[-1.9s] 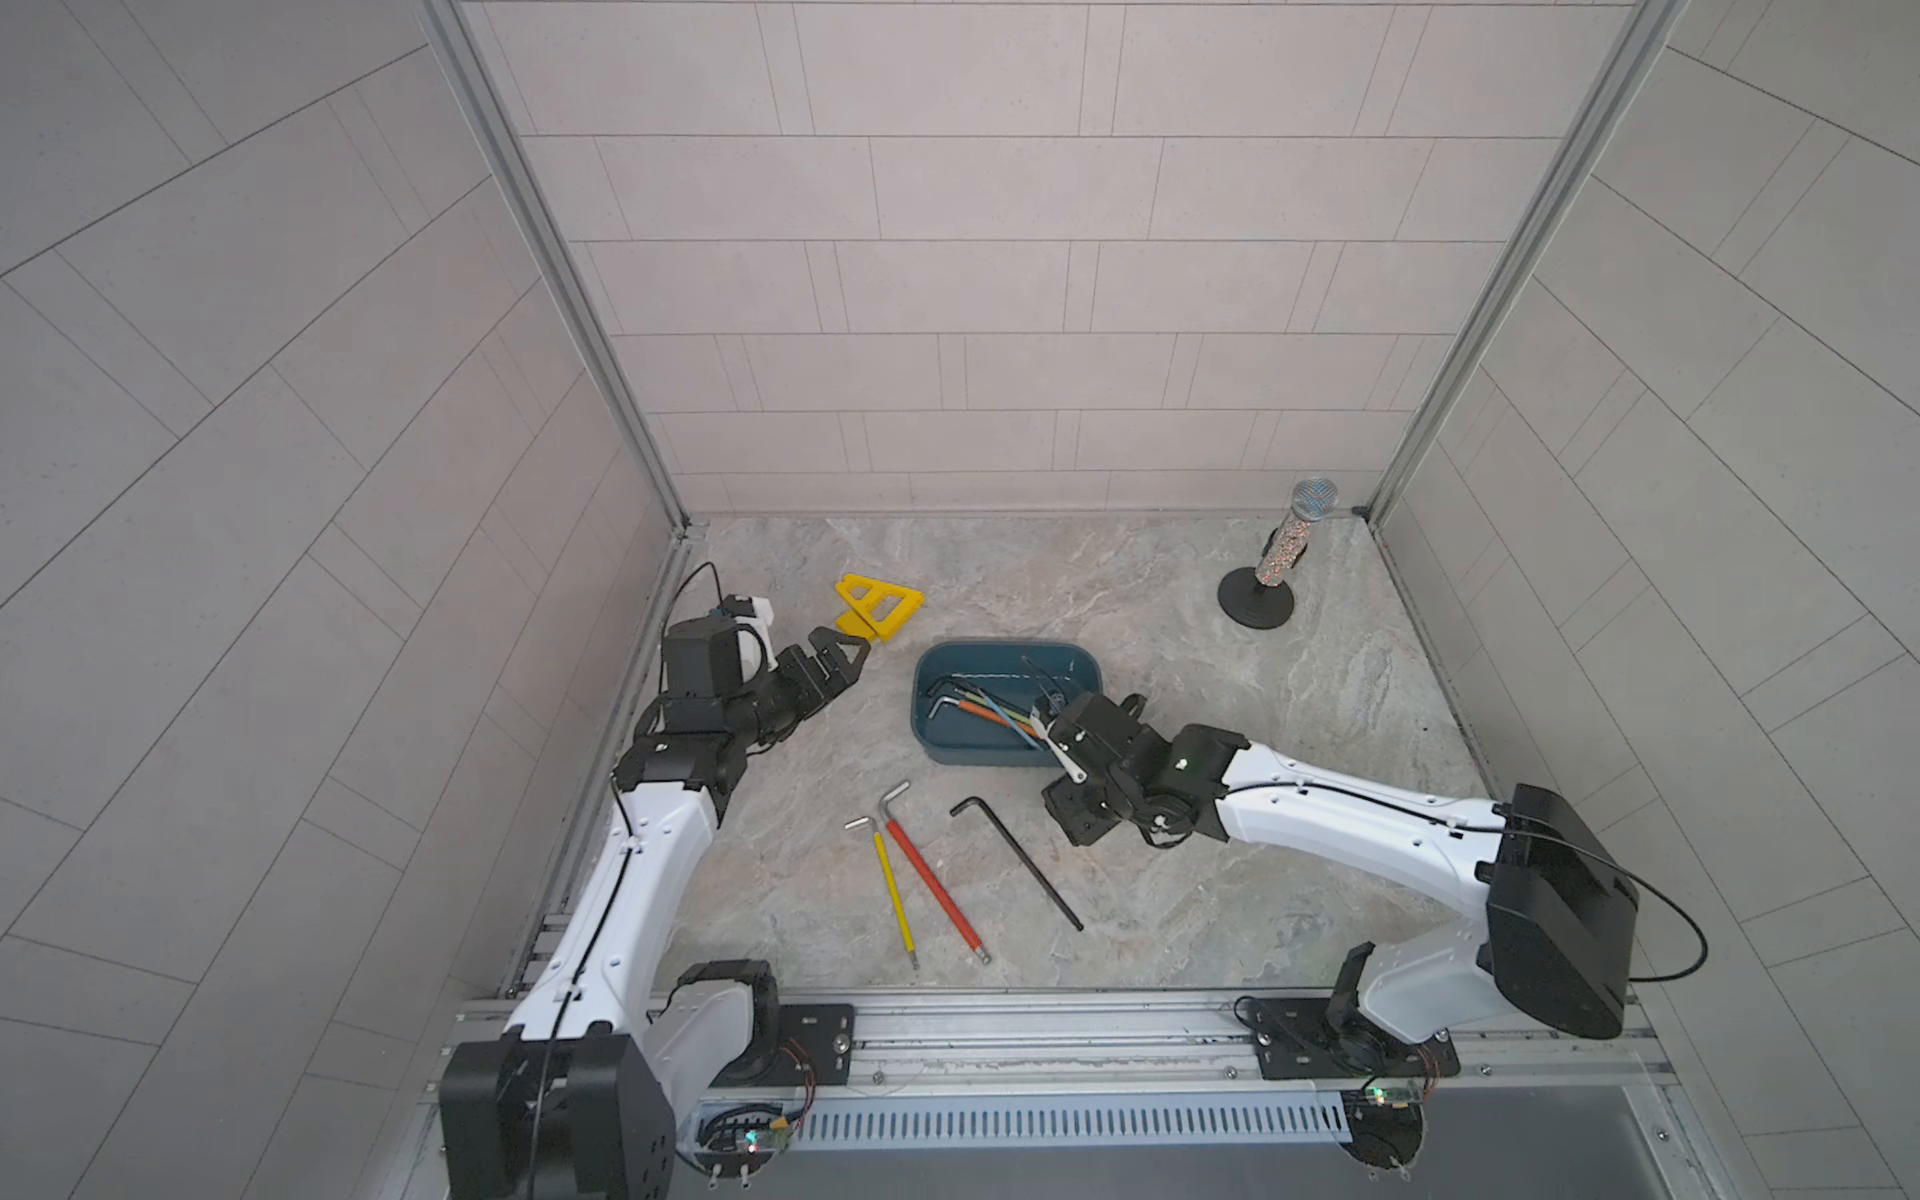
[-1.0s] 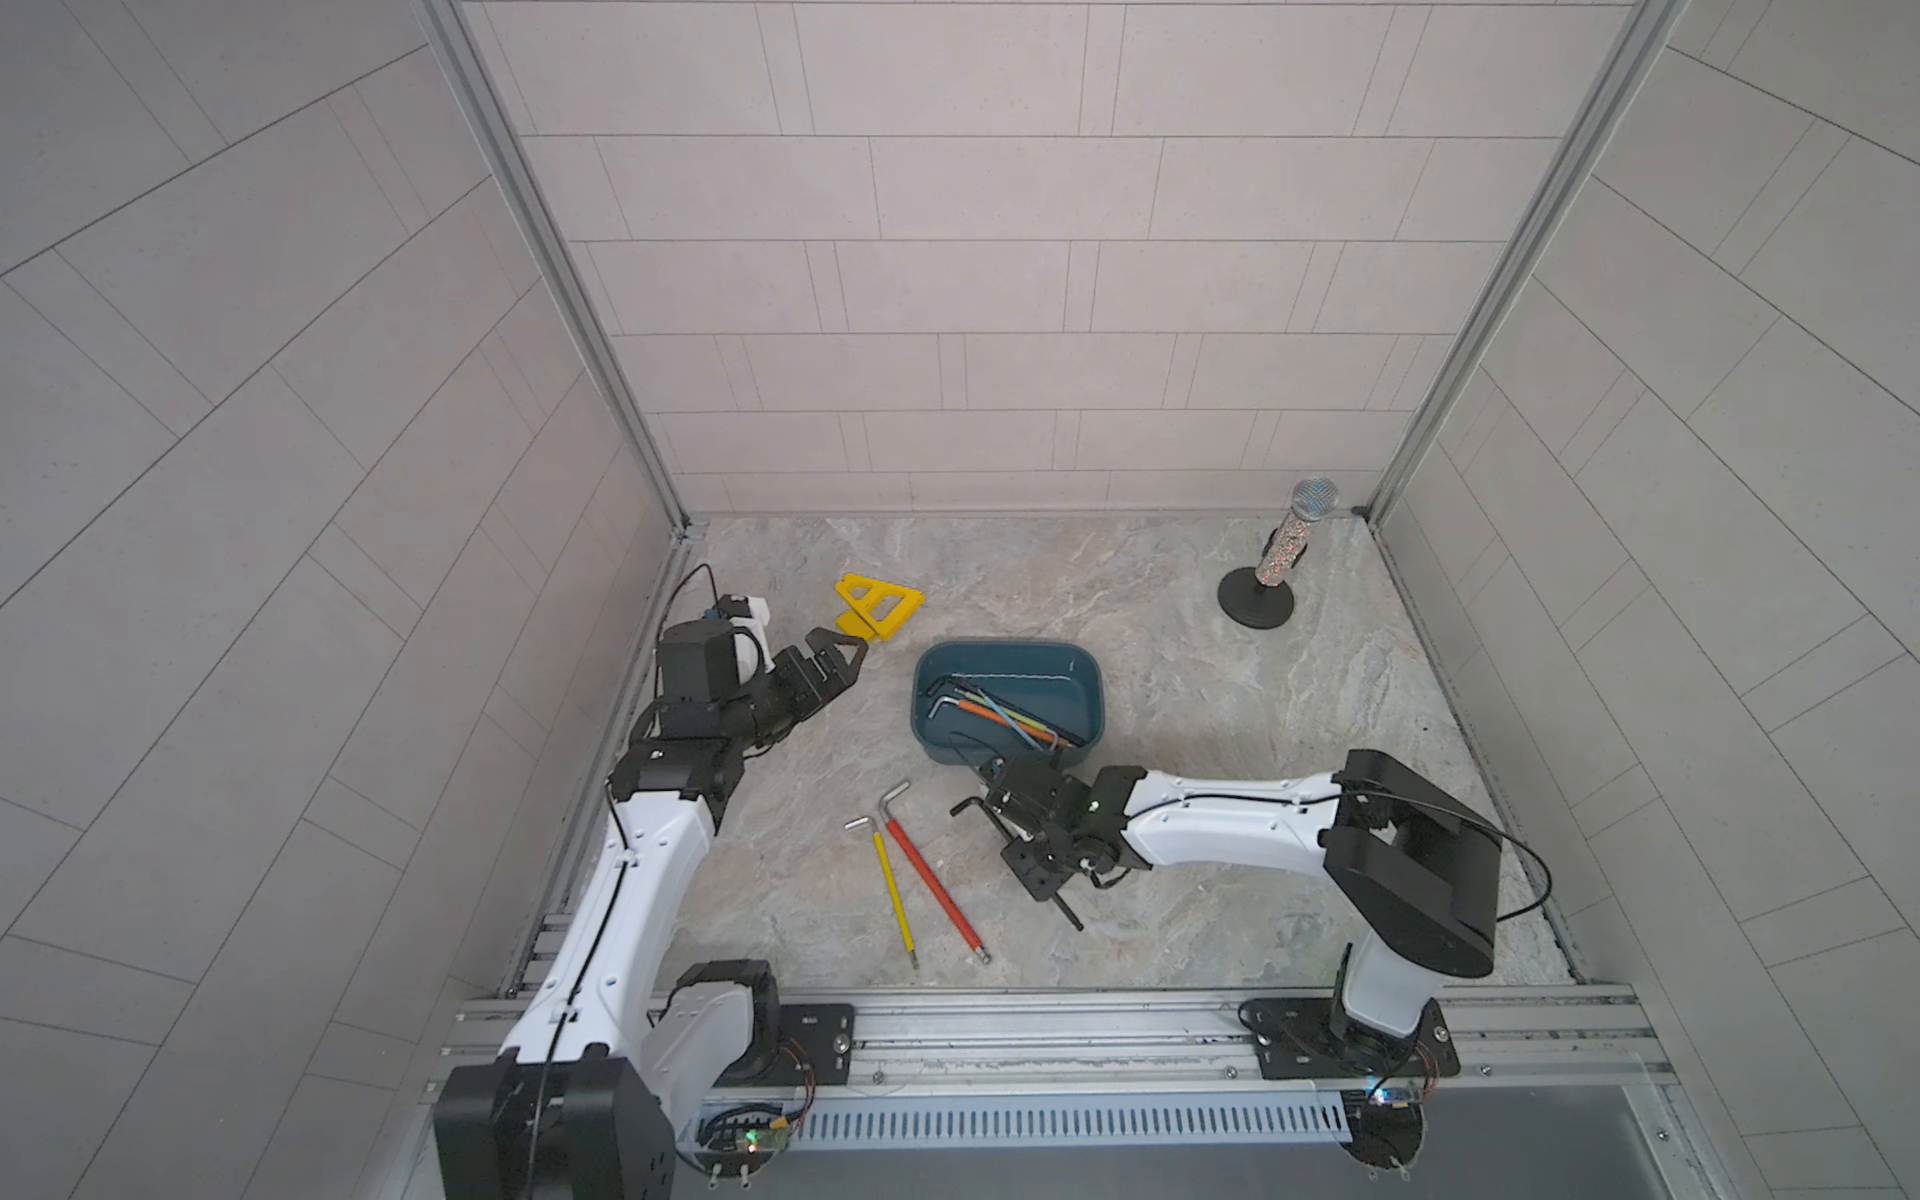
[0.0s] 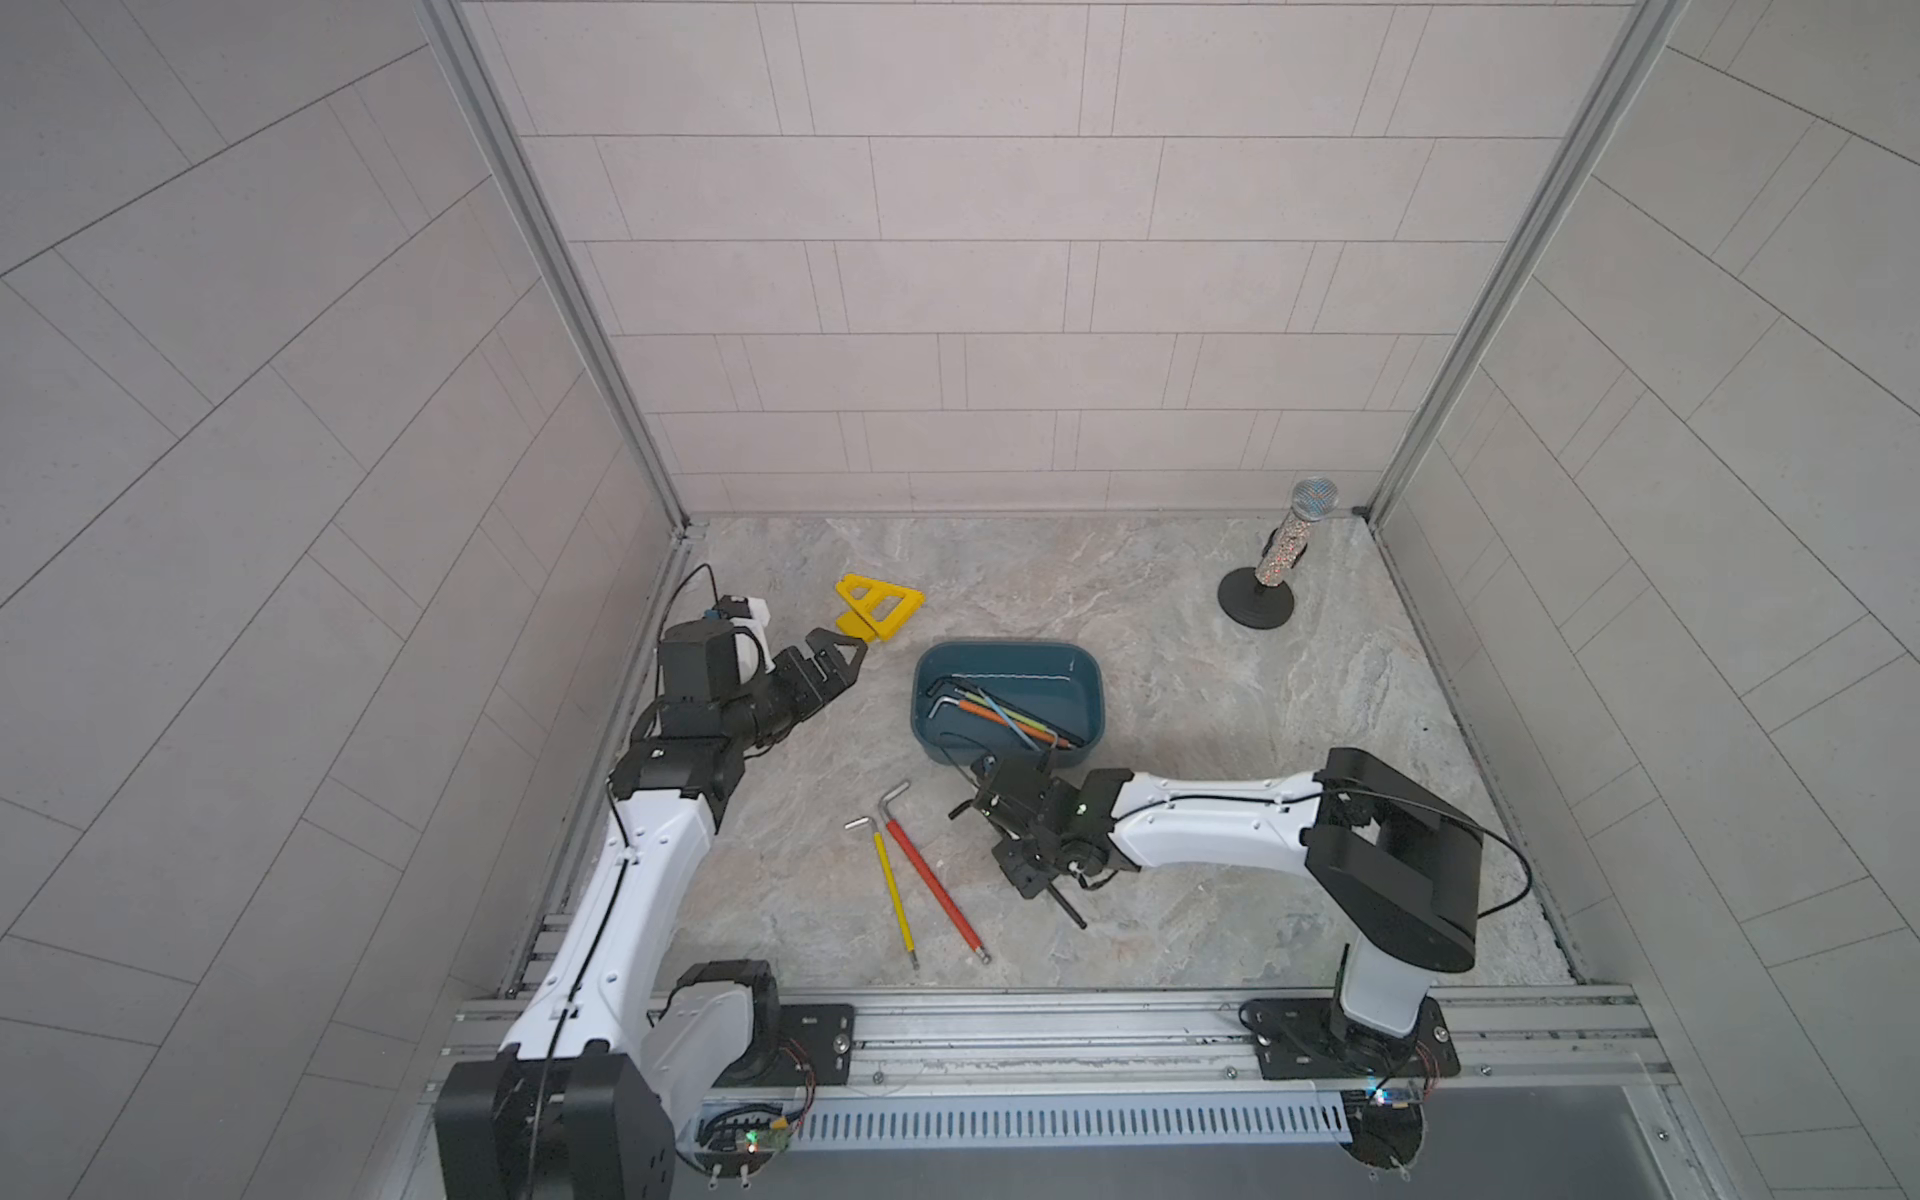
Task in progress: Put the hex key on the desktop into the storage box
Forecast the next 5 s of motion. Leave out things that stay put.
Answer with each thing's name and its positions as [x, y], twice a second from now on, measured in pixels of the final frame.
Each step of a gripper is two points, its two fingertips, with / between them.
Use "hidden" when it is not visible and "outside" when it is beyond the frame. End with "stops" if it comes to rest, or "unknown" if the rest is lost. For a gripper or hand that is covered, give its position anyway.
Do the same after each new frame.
black hex key: [1023, 858] [1020, 777] [1020, 681] [1011, 688] [1008, 696] stops
left gripper: [867, 645]/[819, 630] [867, 645]/[819, 630] [867, 645]/[819, 630] [867, 645]/[819, 630] [867, 645]/[819, 630] [867, 645]/[819, 630] [867, 645]/[819, 630] [862, 652]/[817, 637] [844, 656]/[802, 641] [814, 659]/[772, 642] [804, 658]/[760, 640]
right gripper: [1014, 861]/[1029, 849] [1011, 789]/[1026, 774] [1023, 696]/[1038, 684] [1011, 700]/[1026, 688] [1008, 705]/[1023, 693] [1003, 697]/[1050, 663] [1031, 691]/[1109, 619] [1028, 759]/[1132, 654] [988, 818]/[1065, 709] [935, 864]/[992, 761] [926, 886]/[968, 787]

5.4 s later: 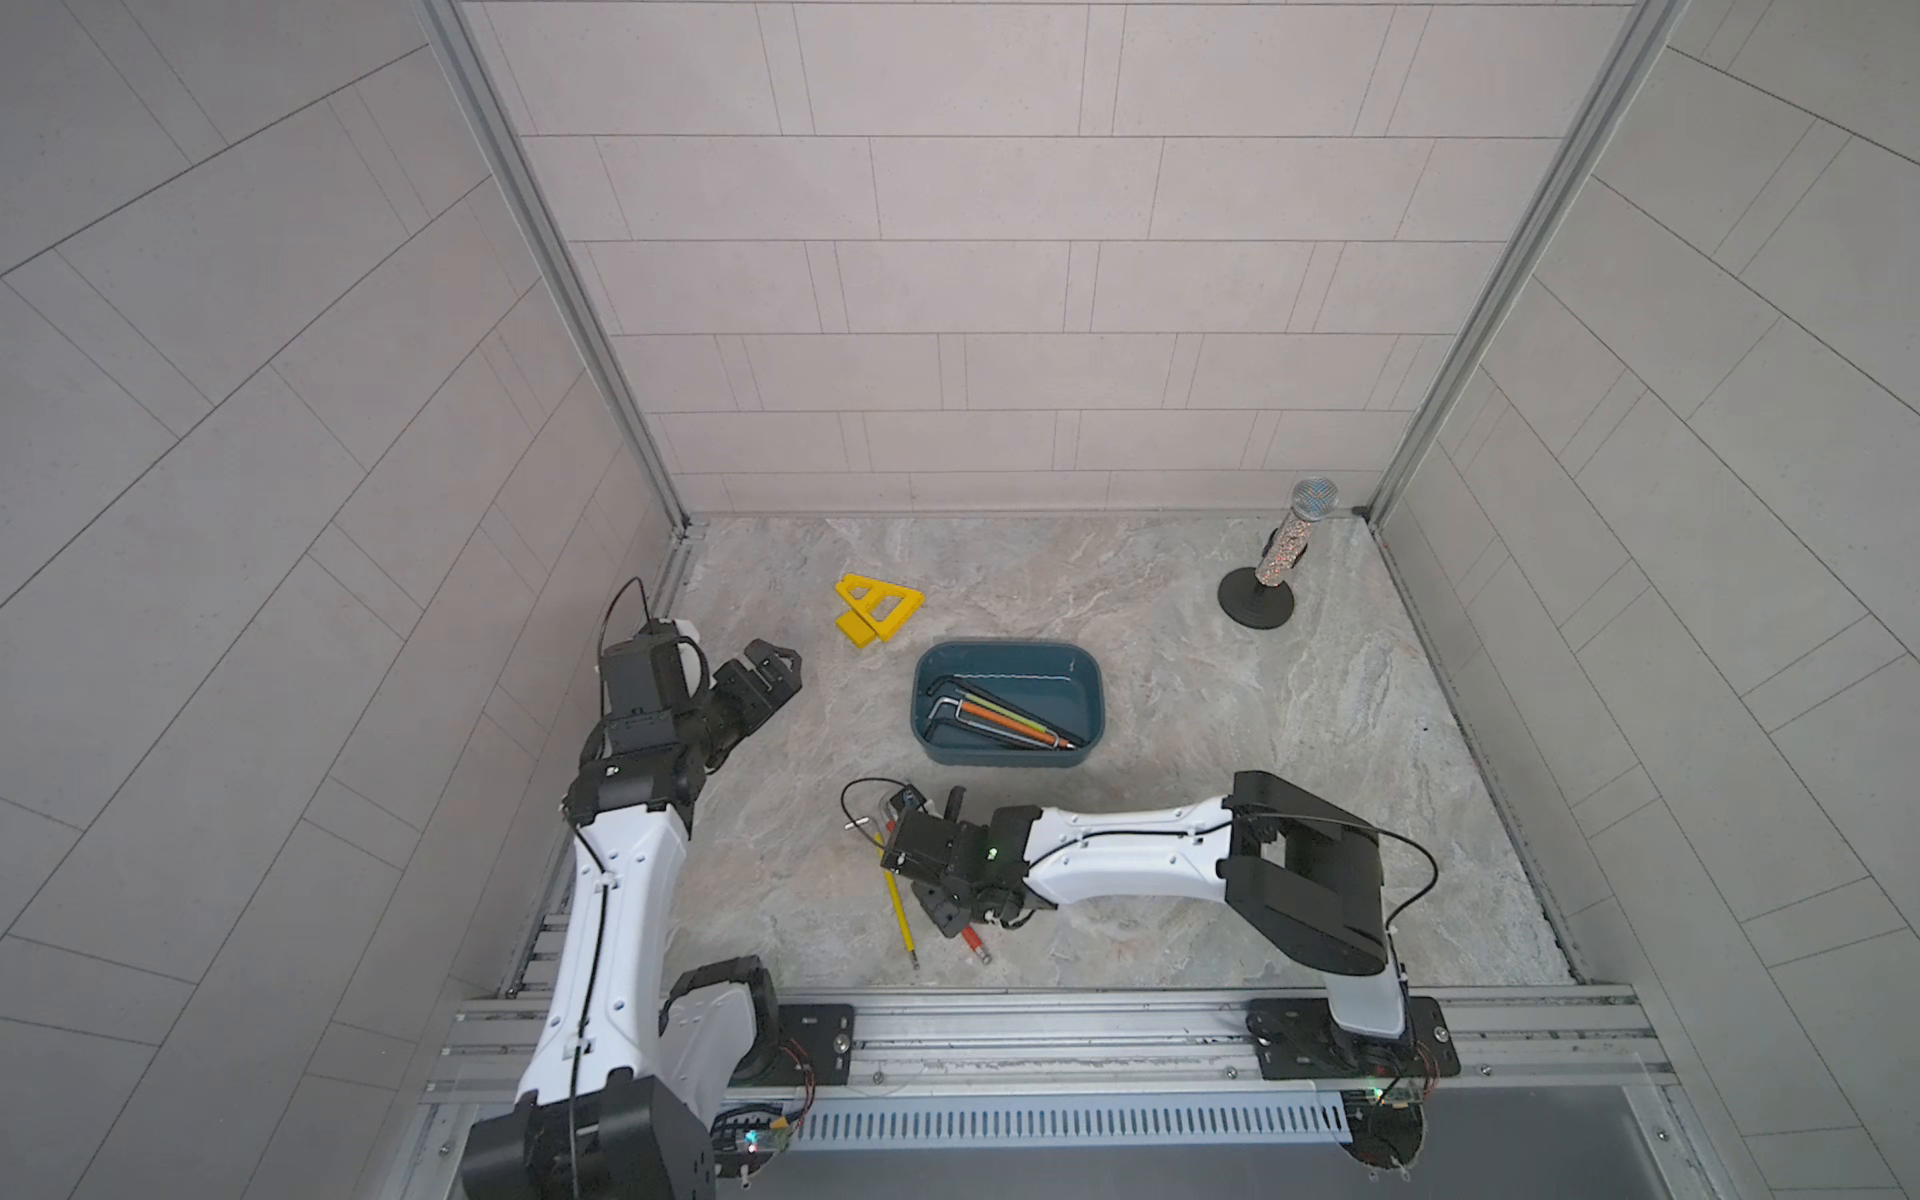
red hex key: [933, 873] [941, 866] [965, 854] [990, 832] [1017, 791] [1043, 755] [1047, 729] [1035, 709] [1021, 703] [1011, 708] [1004, 709]
left gripper: [801, 657]/[756, 639] [801, 656]/[756, 639] [803, 652]/[757, 637] [816, 646]/[768, 631] [841, 647]/[791, 632] [861, 650]/[810, 633] [870, 646]/[819, 629] stops
right gripper: [927, 900]/[957, 804] [939, 891]/[961, 829] [960, 874]/[978, 845] [986, 854]/[1005, 832] [1015, 817]/[1036, 798] [1047, 780]/[1064, 762] [1055, 750]/[1068, 733] [1046, 727]/[1058, 712] [1035, 719]/[1047, 704] [1022, 718]/[1033, 704] [1015, 720]/[1029, 703]

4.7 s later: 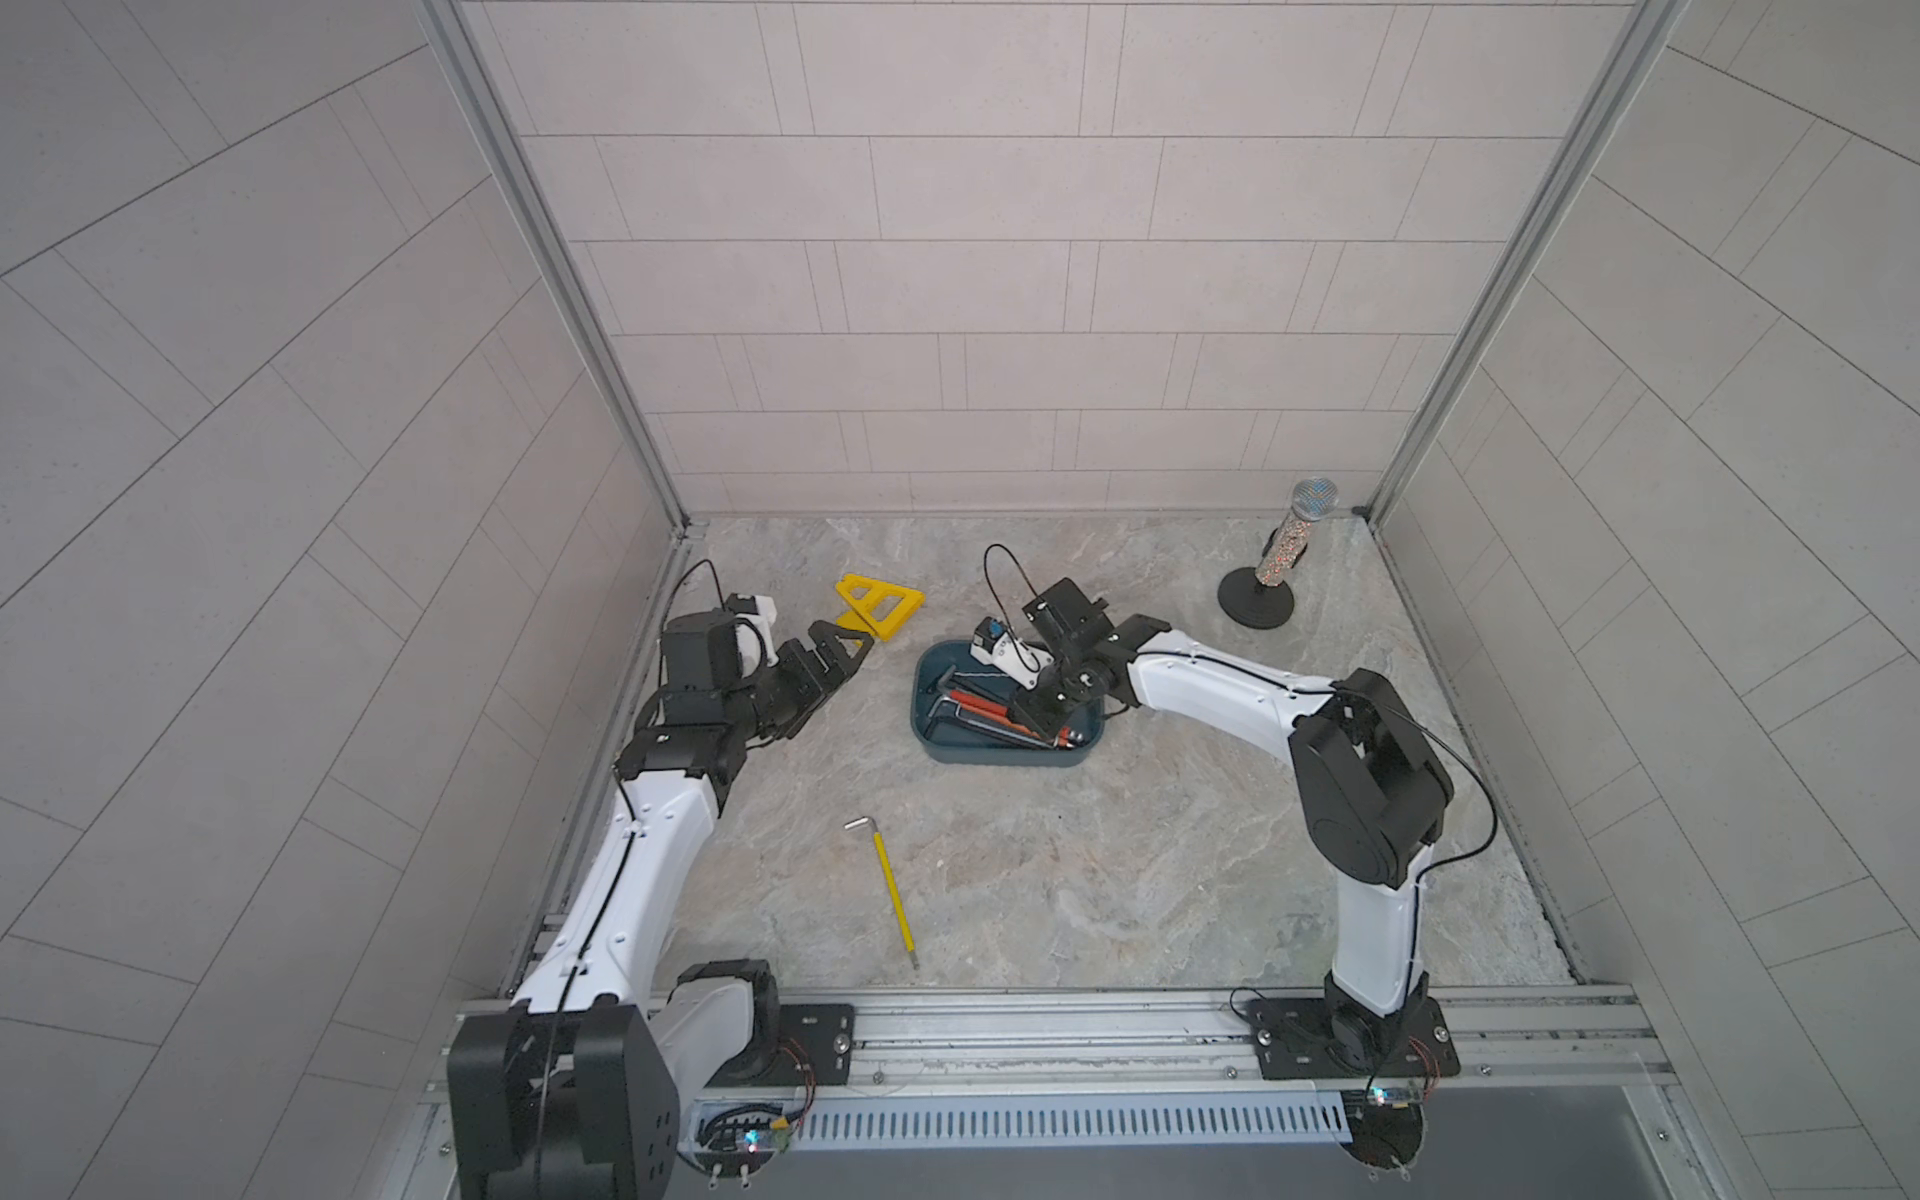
left gripper: [873, 639]/[822, 621] [873, 639]/[822, 621] [870, 645]/[819, 627] [861, 660]/[813, 642] [851, 665]/[808, 647] [847, 666]/[805, 648] [828, 668]/[788, 648] [808, 673]/[771, 650] [794, 671]/[756, 649] stops
right gripper: [1017, 720]/[1029, 705] [1014, 720]/[1029, 702] [1017, 693]/[1077, 639] [1059, 717]/[1185, 621] [1057, 792]/[1193, 706] [1015, 826]/[1129, 735] [957, 849]/[1043, 754] [897, 874]/[961, 773] [877, 897]/[917, 793] [876, 904]/[905, 805] [880, 901]/[908, 813]

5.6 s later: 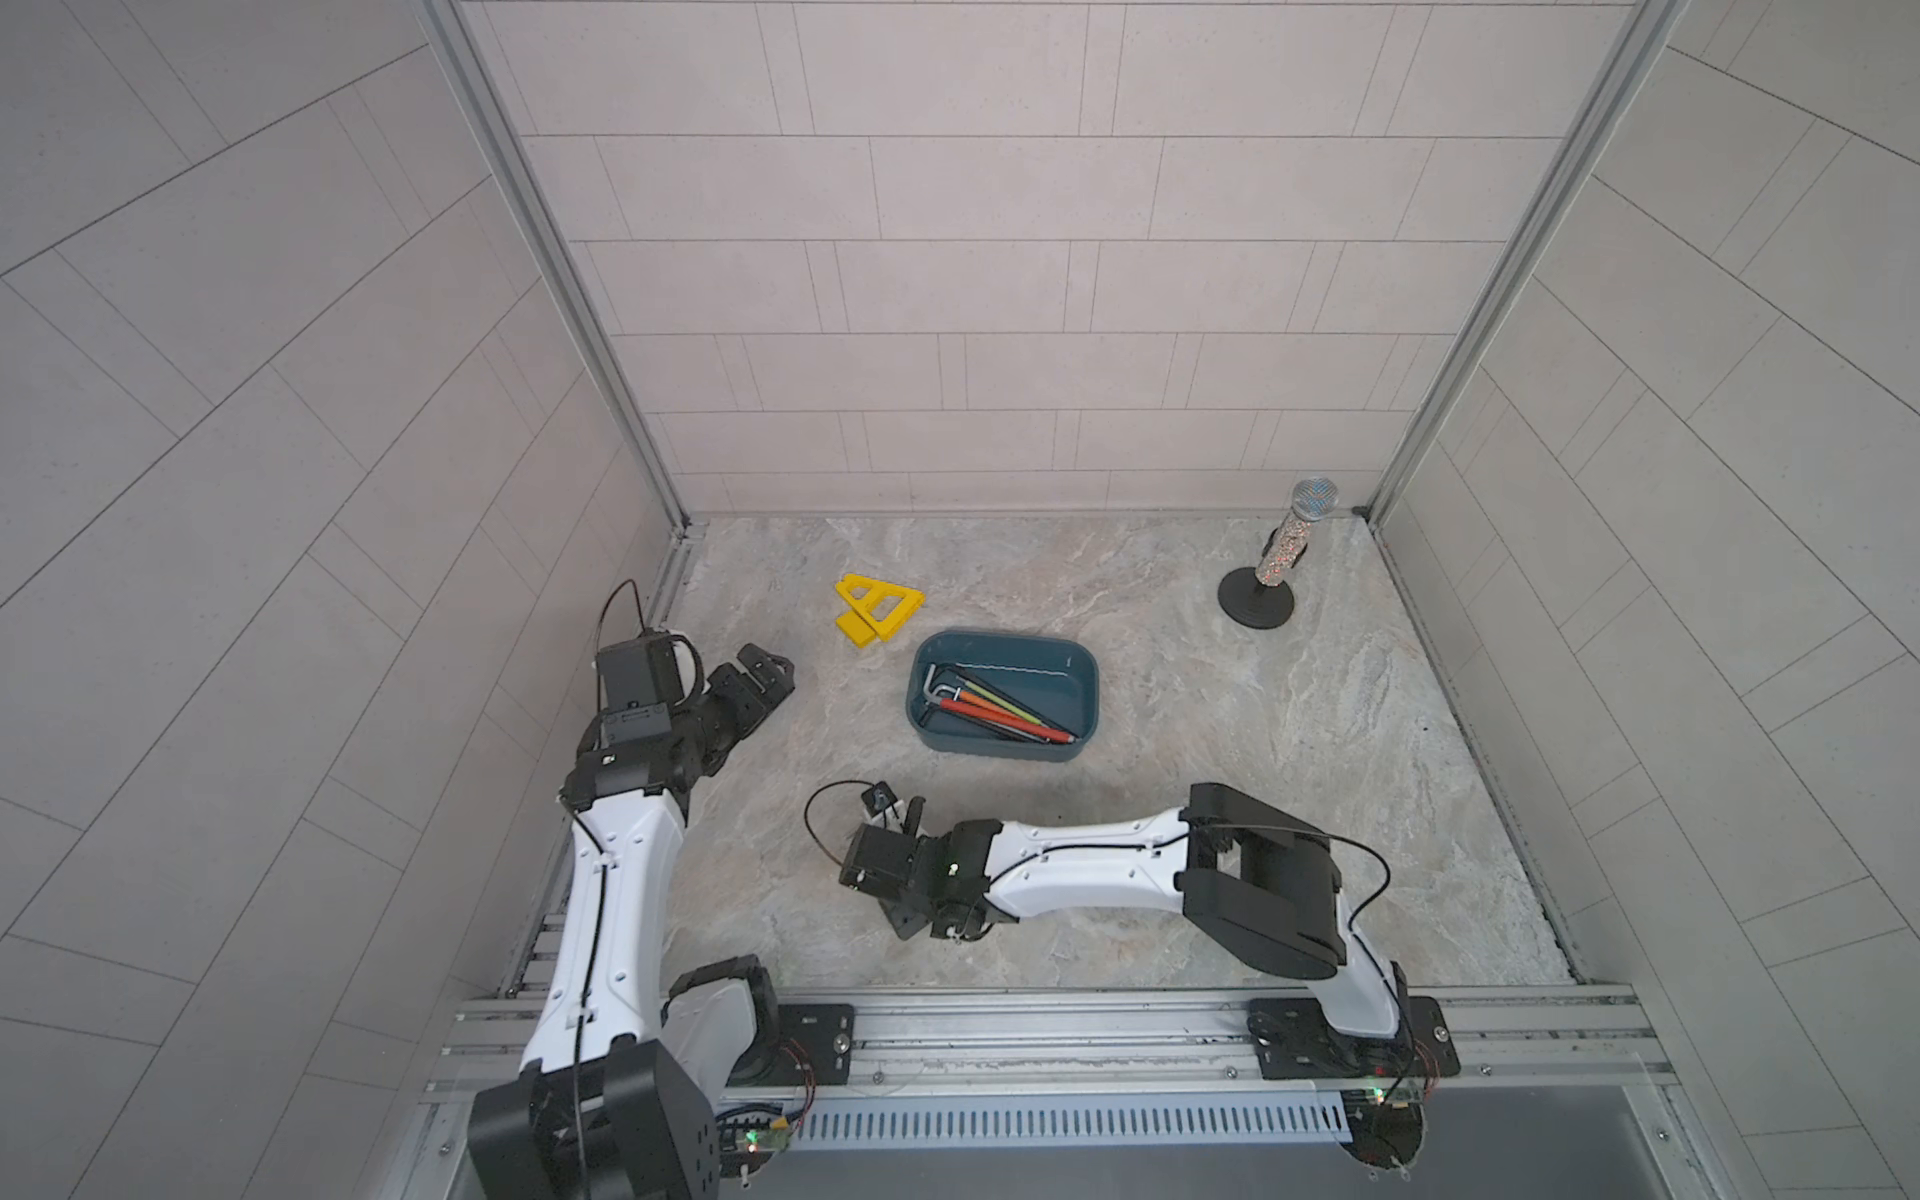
yellow hex key: hidden hidden hidden [962, 830] [1017, 799] [1073, 762] [1100, 734] [1077, 714] [1035, 683] [1021, 683] [1016, 691]
left gripper: [792, 663]/[750, 645] [789, 660]/[747, 642] [816, 655]/[768, 638] [844, 651]/[796, 635] [850, 651]/[802, 633] [868, 646]/[820, 628] [870, 624]/[825, 609] [870, 621]/[825, 609] [868, 623]/[823, 609] [865, 629]/[822, 612] [861, 637]/[822, 618]
right gripper: [885, 897]/[912, 822] [897, 894]/[921, 837] [930, 884]/[951, 841] [965, 864]/[986, 839] [1020, 839]/[1041, 819] [1076, 803]/[1097, 788] [1103, 768]/[1124, 756] [1080, 738]/[1101, 726] [1036, 698]/[1054, 686] [1019, 693]/[1037, 680] [1012, 699]/[1030, 685]

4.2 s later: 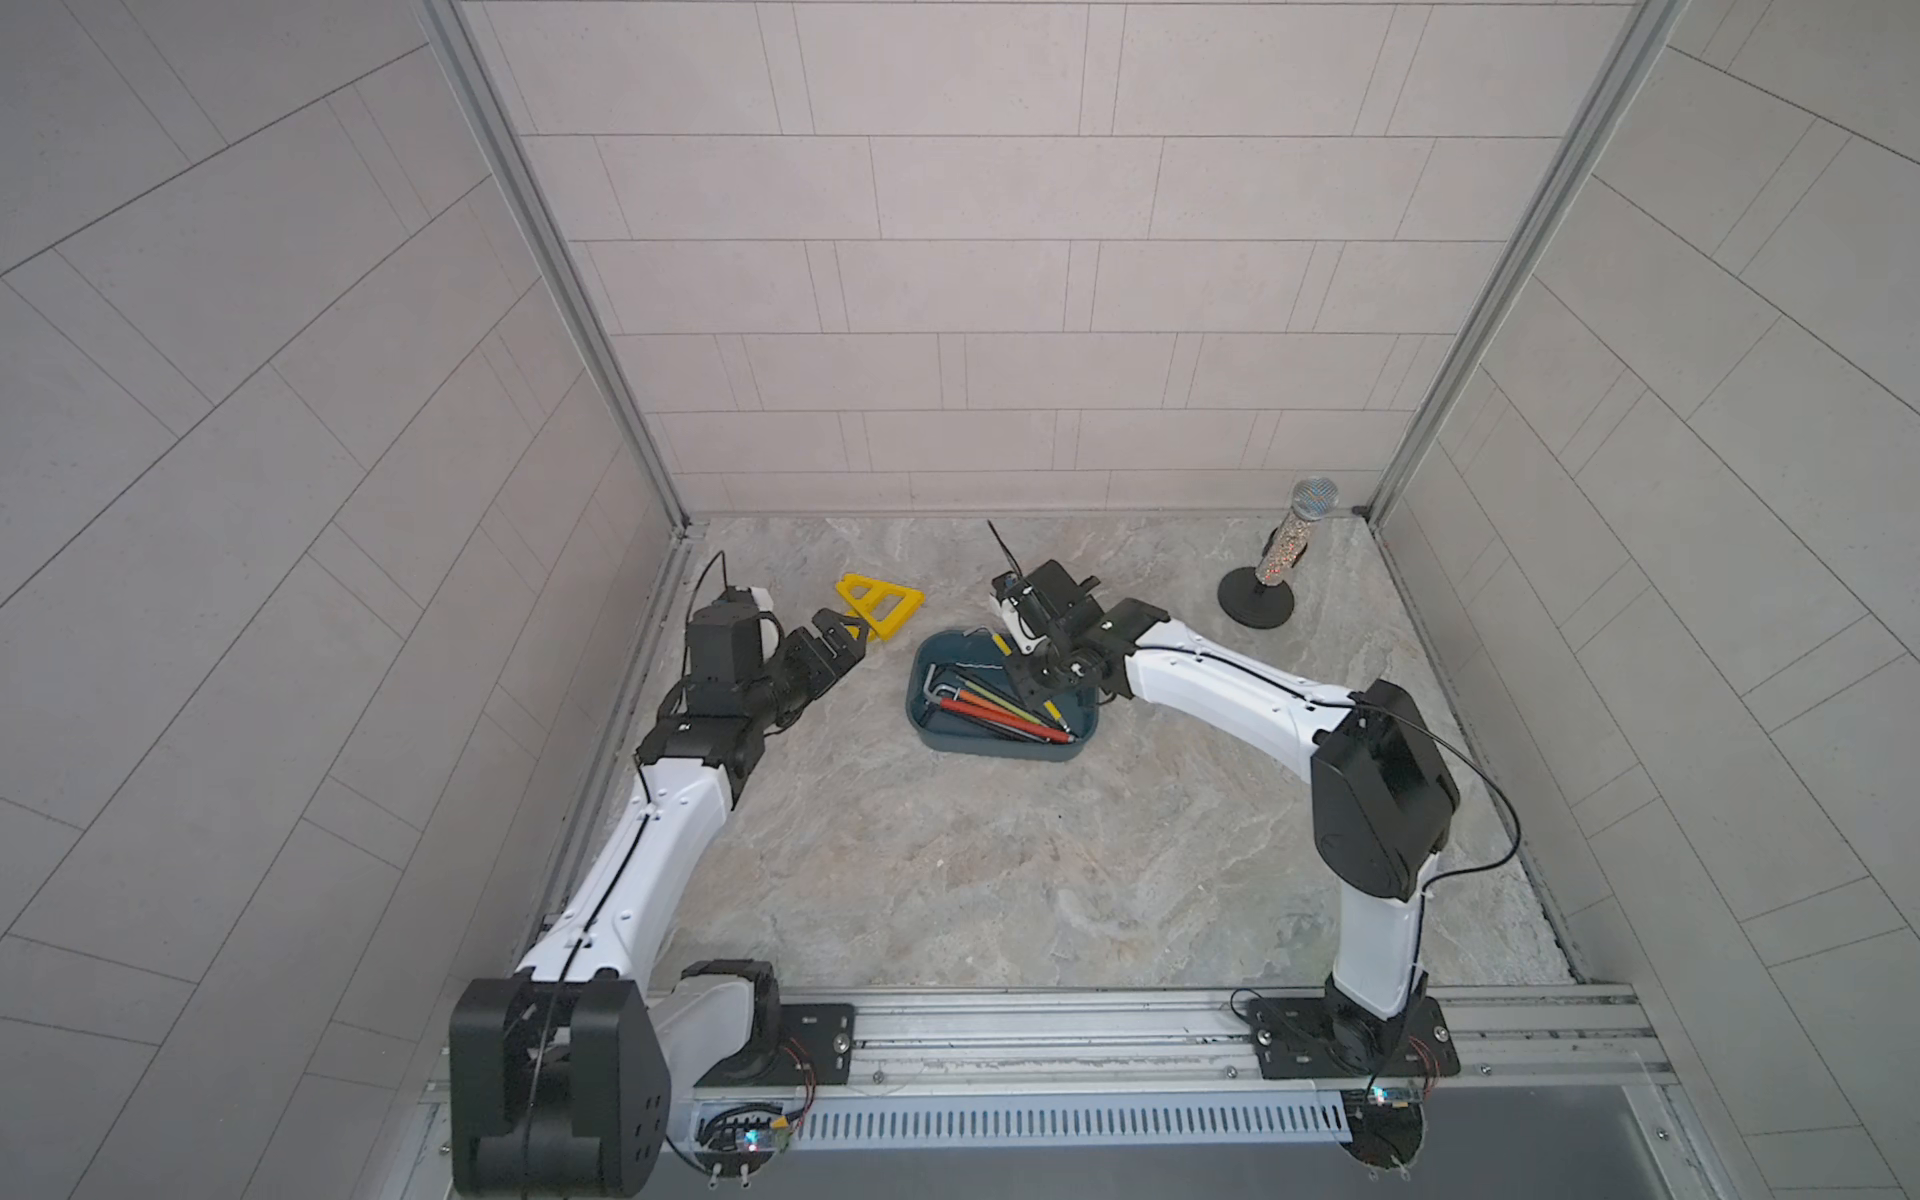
left gripper: [867, 624]/[822, 609] [863, 632]/[822, 614] [859, 640]/[822, 620] [832, 659]/[795, 628] [803, 685]/[728, 675] [804, 708]/[672, 735] [810, 684]/[702, 711] [819, 672]/[714, 696] stops
right gripper: [1023, 690]/[1041, 678] [1016, 695]/[1034, 682] [1009, 701]/[1027, 686] [1017, 685]/[1083, 624] [1083, 680]/[1207, 610] [1206, 687]/[1362, 684] [1251, 693]/[1377, 690] [1257, 690]/[1377, 693] [1259, 697]/[1375, 707] [1258, 685]/[1374, 704] [1255, 675]/[1372, 694]

